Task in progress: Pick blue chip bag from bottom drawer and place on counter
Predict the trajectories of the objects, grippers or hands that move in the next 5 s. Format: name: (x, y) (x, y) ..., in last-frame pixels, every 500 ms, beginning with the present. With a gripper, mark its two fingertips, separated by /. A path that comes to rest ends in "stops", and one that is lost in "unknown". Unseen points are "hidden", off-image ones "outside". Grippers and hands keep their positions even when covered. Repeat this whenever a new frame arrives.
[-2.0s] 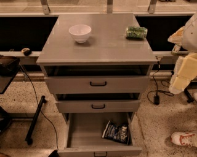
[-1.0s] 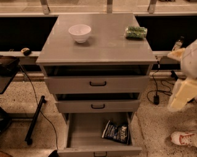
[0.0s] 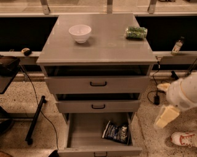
robot gripper with yellow fingers: (157, 87)/(156, 127) (156, 94)/(153, 132) (154, 101)/(148, 135) (151, 106)/(143, 136) (147, 107)/(139, 137) (133, 110)/(128, 141) (122, 113)/(120, 144) (120, 114)/(118, 144) (114, 116)/(114, 144) (111, 123)/(112, 149) (109, 126)/(112, 151)

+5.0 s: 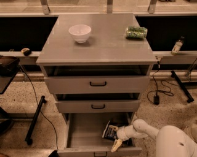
blue chip bag: (116, 133) (116, 133) (116, 133) (116, 133) (116, 133) (116, 133) (116, 133) (116, 133) (115, 134) (115, 133) (116, 127)
robot gripper with yellow fingers: (109, 126)/(112, 151) (110, 127)/(112, 150) (113, 128)/(113, 149) (113, 124)/(115, 153) (115, 121)/(115, 148) (117, 118)/(116, 143) (119, 118)/(118, 141) (119, 121)/(118, 140) (118, 125)/(117, 138) (118, 127)/(117, 135) (119, 126)/(118, 130)

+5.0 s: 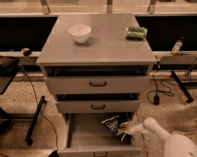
blue chip bag: (116, 127) (125, 120) (137, 113) (128, 122) (125, 119) (125, 107) (119, 94) (114, 71) (114, 51) (114, 41) (116, 39)
robot gripper with yellow fingers: (119, 126)/(118, 130) (130, 117)/(129, 121) (143, 110)/(143, 115) (135, 119)/(136, 125) (133, 117)/(135, 123) (133, 104)/(135, 110) (127, 88)/(131, 95) (121, 63)/(124, 70) (122, 43)/(123, 50) (123, 33)/(124, 41) (124, 31)/(125, 39)

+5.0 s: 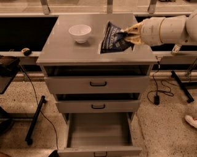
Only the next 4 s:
blue chip bag: (116, 39) (120, 39) (123, 42) (125, 46) (128, 51) stops
robot gripper with yellow fingers: (124, 31)/(125, 39) (126, 31)/(126, 38) (128, 28)/(127, 43) (130, 24)/(128, 51) (131, 19)/(128, 58) (134, 16)/(129, 58) (136, 13)/(131, 57) (139, 7)/(133, 54) (153, 3)/(140, 54)

